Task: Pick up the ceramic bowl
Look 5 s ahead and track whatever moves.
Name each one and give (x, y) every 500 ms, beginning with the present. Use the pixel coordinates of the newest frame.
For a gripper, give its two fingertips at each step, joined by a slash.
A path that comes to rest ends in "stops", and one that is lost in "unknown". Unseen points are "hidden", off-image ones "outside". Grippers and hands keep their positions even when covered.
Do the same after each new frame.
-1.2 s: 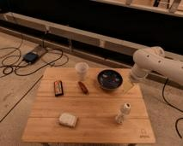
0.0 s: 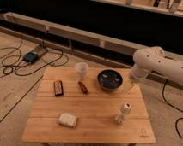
dark ceramic bowl: (110, 80) (110, 80) (110, 80) (110, 80) (110, 80) (110, 80) (110, 80) (110, 80) (108, 81) (107, 82) (110, 86)
robot's right gripper: (123, 93)/(136, 82) (123, 93)/(136, 82) (123, 92)/(136, 81) (120, 84)/(132, 74) (115, 80)/(128, 72) (112, 80)/(127, 75) (111, 84)/(125, 80) (111, 84)/(125, 81) (114, 84)/(122, 83) (117, 82)/(118, 82) (120, 82)/(120, 82)

